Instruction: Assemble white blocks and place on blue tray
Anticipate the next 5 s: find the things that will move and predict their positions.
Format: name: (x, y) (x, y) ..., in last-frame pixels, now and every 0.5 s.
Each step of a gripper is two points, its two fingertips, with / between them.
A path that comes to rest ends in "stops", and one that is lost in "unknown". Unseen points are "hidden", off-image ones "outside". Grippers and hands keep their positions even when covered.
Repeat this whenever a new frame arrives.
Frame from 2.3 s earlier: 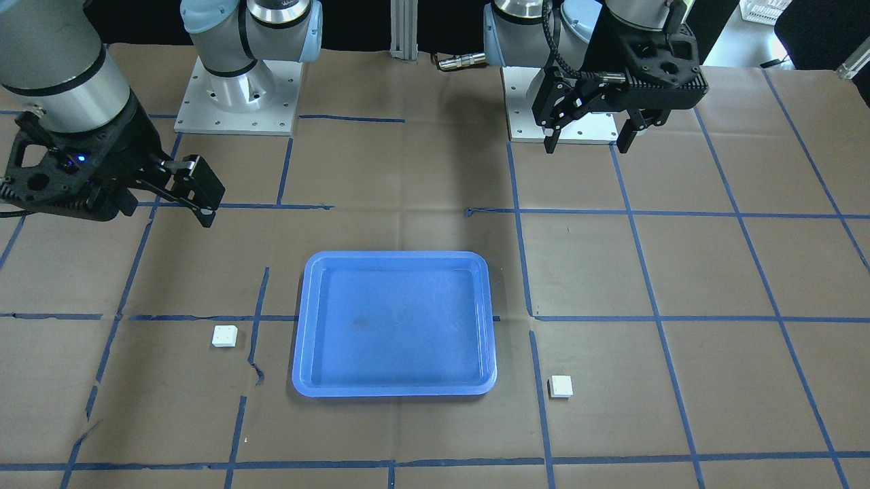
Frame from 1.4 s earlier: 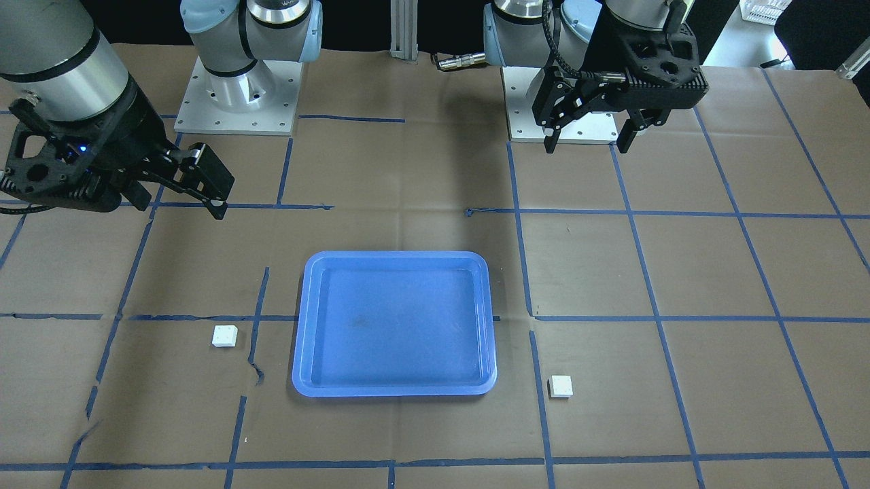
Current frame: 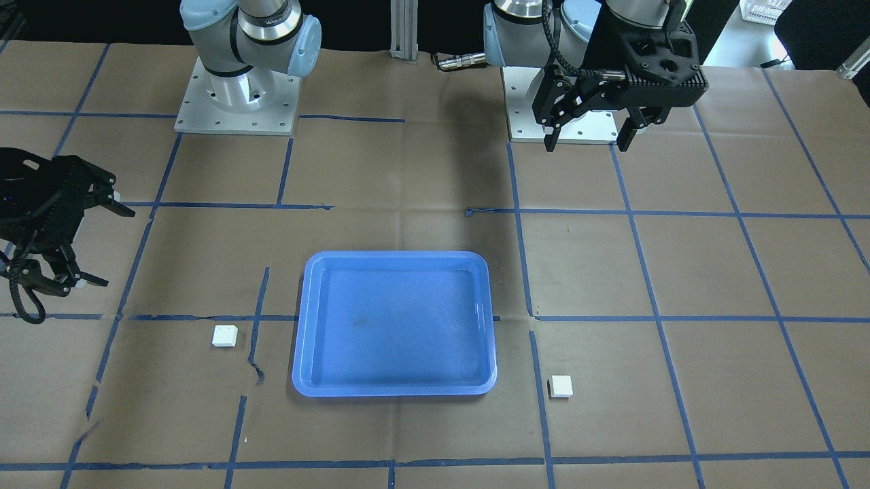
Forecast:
white block: (224, 336) (224, 336) (224, 336) (224, 336) (224, 336) (224, 336) (224, 336) (222, 337) (208, 314) (201, 293) (207, 285)
robot's left gripper: (617, 148)/(550, 148) (618, 144)/(551, 144) (618, 144)/(551, 144) (621, 144)/(555, 145) (622, 145)/(555, 145) (628, 159)/(563, 158) (645, 238)/(584, 232) (630, 325)/(574, 317) (596, 371)/(543, 363) (583, 386)/(533, 378) (568, 390)/(544, 386)
robot's right gripper: (132, 217)/(104, 279) (172, 252)/(160, 309) (205, 294)/(192, 344) (224, 305)/(212, 352) (228, 307)/(216, 354) (229, 308)/(218, 355) (231, 322)/(226, 345) (228, 326)/(224, 344) (207, 319)/(202, 338) (212, 274)/(207, 293) (219, 268)/(213, 286)

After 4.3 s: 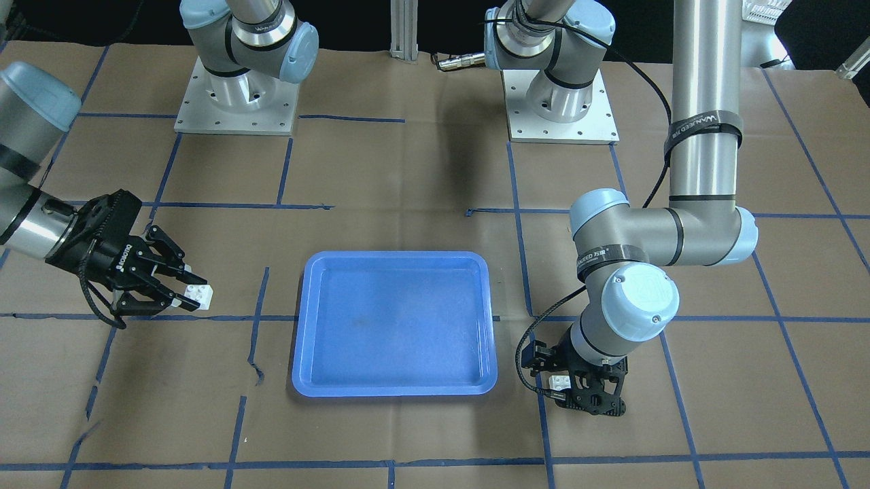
white block: (198, 296) (204, 288) (210, 280) (215, 276) (217, 277) (218, 277) (218, 277) (219, 277) (221, 276) (249, 277) (287, 279)
white block: (560, 386) hidden hidden hidden (398, 307) stops
robot's left gripper: (585, 381)/(534, 372) (579, 390)/(535, 382) (569, 387)/(550, 382) (530, 374)/(515, 359) (416, 330)/(415, 312) (389, 307)/(392, 290) (394, 316)/(397, 299) (396, 326)/(401, 289) (411, 306)/(413, 259) (466, 226)/(456, 174) (552, 186)/(505, 147)
robot's right gripper: (206, 288)/(200, 308) (219, 268)/(213, 286) (219, 267)/(213, 286) (221, 267)/(215, 285) (223, 268)/(216, 287) (224, 268)/(218, 287) (224, 268)/(218, 287) (224, 268)/(218, 287) (226, 267)/(220, 286) (247, 259)/(241, 278) (278, 262)/(273, 280)

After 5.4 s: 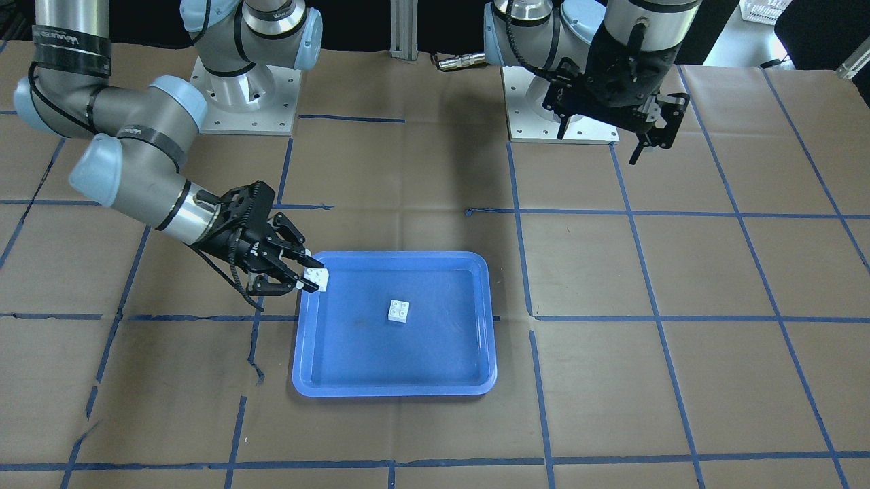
white block: (315, 280) (350, 298) (371, 307) (376, 309) (378, 309) (379, 310) stops
robot's left gripper: (625, 161)/(561, 137) (650, 133)/(582, 114) stops
robot's right gripper: (320, 271)/(315, 289) (363, 291)/(359, 309) (374, 300)/(370, 317) (381, 301)/(378, 317) (382, 301)/(379, 318) (383, 301)/(380, 317) stops

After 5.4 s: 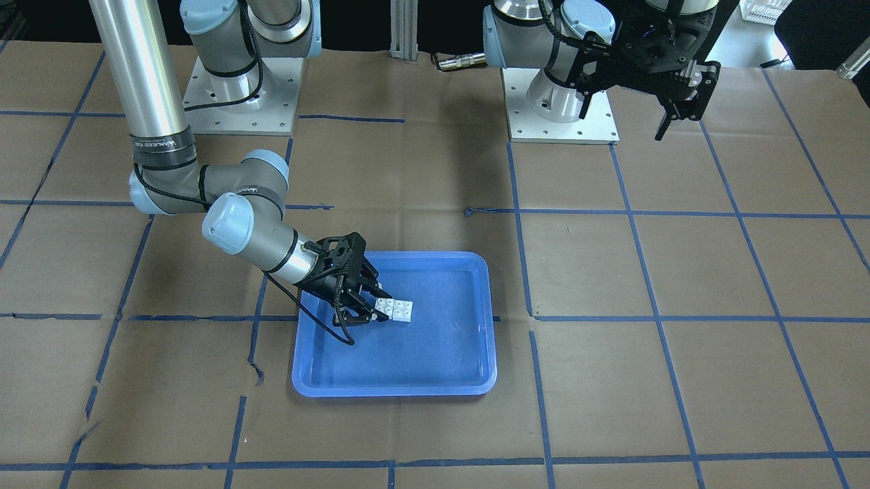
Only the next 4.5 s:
robot's left gripper: (655, 135)/(586, 116) (655, 135)/(586, 115) (654, 134)/(585, 115) (654, 133)/(585, 115) (648, 134)/(579, 126) (647, 137)/(579, 135) stops
robot's right gripper: (389, 301)/(386, 318) (389, 297)/(385, 322) (387, 296)/(375, 341) (374, 294)/(355, 342) (339, 263)/(300, 303) (301, 229)/(244, 248) (260, 177)/(192, 175) (249, 168)/(180, 161) (233, 173)/(166, 164) (220, 173)/(152, 159)

